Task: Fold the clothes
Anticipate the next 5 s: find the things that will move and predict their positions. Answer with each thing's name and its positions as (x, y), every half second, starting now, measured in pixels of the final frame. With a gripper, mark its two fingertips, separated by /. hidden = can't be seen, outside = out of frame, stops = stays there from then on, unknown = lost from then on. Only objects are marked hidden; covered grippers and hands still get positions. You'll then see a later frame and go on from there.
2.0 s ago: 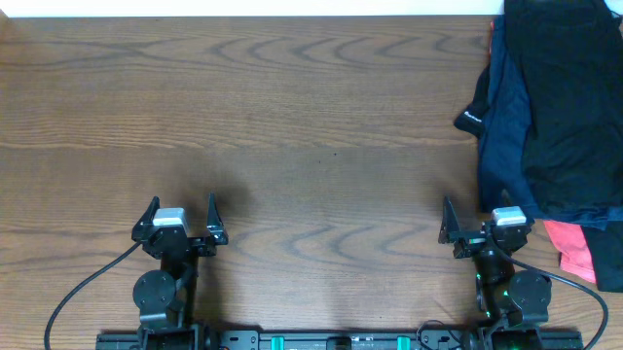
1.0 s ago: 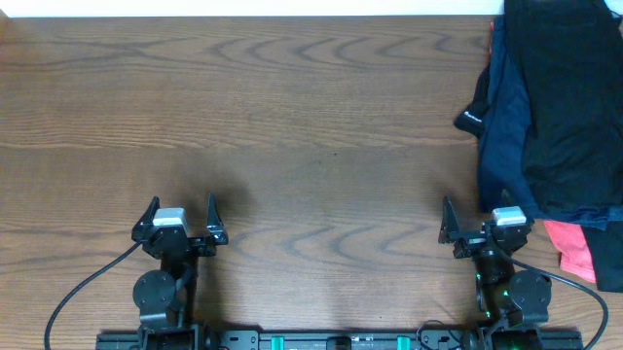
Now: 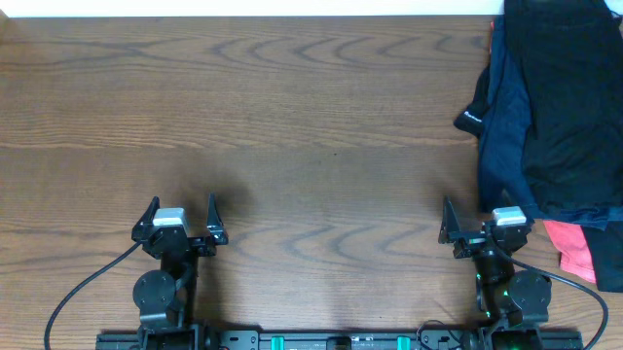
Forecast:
robot's left gripper: (162, 199)/(214, 195) (163, 199)/(214, 195) (157, 194)/(209, 189) (136, 176)/(194, 170) (131, 118)/(188, 107) (132, 27)/(188, 16) (171, 89)/(215, 81) (201, 89)/(247, 81) (328, 86)/(374, 101) (318, 101)/(365, 111) (280, 93)/(328, 96)
robot's right gripper: (447, 197)/(500, 190) (448, 196)/(502, 190) (494, 178)/(558, 184) (529, 169)/(610, 182) (494, 78)/(574, 63) outside (434, 65)/(480, 48) (489, 39)/(541, 39) (561, 72)/(609, 90) (540, 83)/(585, 97) (539, 109)/(544, 111)

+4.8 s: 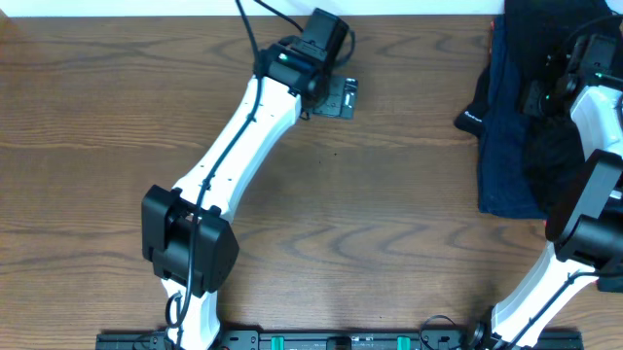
black shorts: (571, 107) (569, 105) (483, 95) (355, 131) (329, 141) (329, 141) (329, 141) (329, 141) (329, 141) (330, 143) (311, 136)
robot's left gripper: (295, 94)/(343, 100) (237, 94)/(284, 91) (140, 91)/(189, 74) (111, 101)/(160, 79) (132, 93)/(180, 74) (225, 85)/(266, 79) (240, 77)/(279, 73) (252, 66)/(283, 63) (280, 68)/(299, 68) (277, 73)/(278, 73) (242, 18)/(243, 18)
robot's right gripper: (524, 104)/(548, 111) (543, 107)/(543, 107) (415, 78)/(415, 78) (267, 151)/(286, 136) (330, 76)/(371, 63) (364, 61)/(402, 55) (372, 83)/(408, 76) (379, 84)/(407, 79) (381, 84)/(406, 79) (381, 79)/(405, 74) (379, 58)/(401, 54)

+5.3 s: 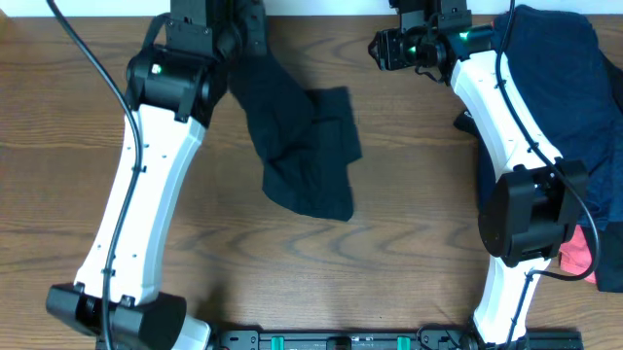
black shorts: (297, 131) (298, 99) (289, 103) (267, 136) (279, 134) (279, 133) (281, 134) (279, 133) (293, 132) (324, 132) (364, 136)
robot's left gripper: (247, 6)/(248, 6) outside outside outside (265, 18)/(266, 18) (274, 28)/(275, 28) (274, 15)/(276, 15) (271, 11)/(272, 12) (276, 29)/(278, 29) (303, 58)/(307, 58) (274, 67)/(310, 70)
robot's right gripper: (369, 49)/(391, 44) (353, 68)/(374, 61) (370, 41)/(394, 30) (326, 51)/(340, 28) (308, 55)/(311, 37) (320, 36)/(320, 36) (359, 43)/(351, 23) (307, 82)/(305, 69) (334, 59)/(334, 59) (392, 81)/(392, 81) (465, 82)/(465, 82)

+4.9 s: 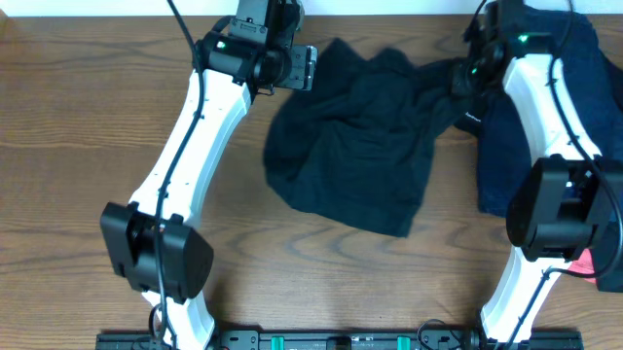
black shorts: (362, 136) (373, 136) (373, 136) (352, 141) (320, 147) (308, 150) (308, 150) (313, 148) (321, 146) (335, 157) (336, 169)
robot's left gripper: (277, 65)/(313, 67) (281, 92)/(315, 96) (292, 111)/(317, 115) (278, 128)/(279, 128) (212, 141)/(212, 141) (220, 139)/(221, 139) (221, 138)/(222, 138) (221, 137)/(222, 137) (215, 138)/(216, 138) (213, 149)/(214, 149) (198, 180)/(210, 177)
robot's right gripper: (458, 86)/(458, 86) (468, 85)/(469, 85) (468, 87)/(469, 87) (467, 88)/(469, 88) (455, 71)/(478, 71) (348, 84)/(375, 75) (351, 118)/(377, 112) (369, 153)/(389, 150) (408, 148)/(408, 148) (444, 152)/(444, 152) (451, 147)/(460, 148)

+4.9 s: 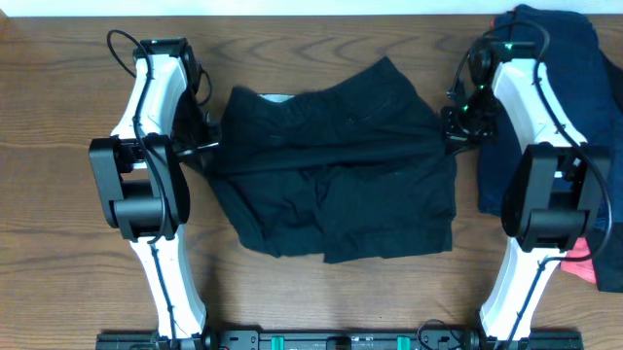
black shorts: (336, 168) (335, 170) (335, 170) (335, 170) (335, 170) (336, 171) (336, 171) (336, 172) (336, 170) (332, 160) (328, 150)
robot's left gripper: (204, 179)/(210, 177) (187, 133)/(214, 127) (209, 89)/(239, 85) (219, 90)/(241, 92) (227, 104)/(240, 104) (233, 111)/(234, 111) (234, 111)/(234, 111) (234, 111)/(235, 111) (220, 91)/(221, 91) (167, 14)/(169, 14) (101, 91)/(103, 91)
robot's right gripper: (450, 151)/(452, 151) (435, 94)/(467, 92) (395, 47)/(426, 35) (393, 60)/(421, 49) (394, 47)/(418, 37) (380, 56)/(402, 48) (371, 69)/(395, 61) (378, 73)/(383, 71) (399, 55)/(399, 55) outside (523, 27)/(523, 27)

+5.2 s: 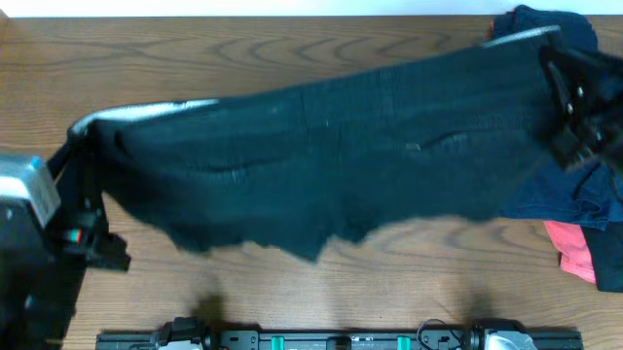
black shorts: (326, 146) (323, 145) (320, 145) (320, 148) (320, 151) (320, 151) (321, 151) (321, 151) (322, 152) (328, 134) (343, 122)
robot's left gripper: (86, 134)/(89, 134) (126, 93)/(127, 93) (189, 48)/(190, 48) (184, 47)/(209, 46) (141, 45)/(188, 36) (132, 99)/(185, 85) (120, 108)/(172, 91) stops
robot's right gripper: (551, 50)/(551, 50) (492, 47)/(492, 47) (435, 35)/(435, 35) (405, 36)/(422, 34) (398, 41)/(440, 35) (333, 101)/(373, 90) (300, 166)/(337, 146) (311, 169)/(348, 150) (319, 182)/(349, 155) (329, 138)/(347, 102) (351, 143)/(371, 108)

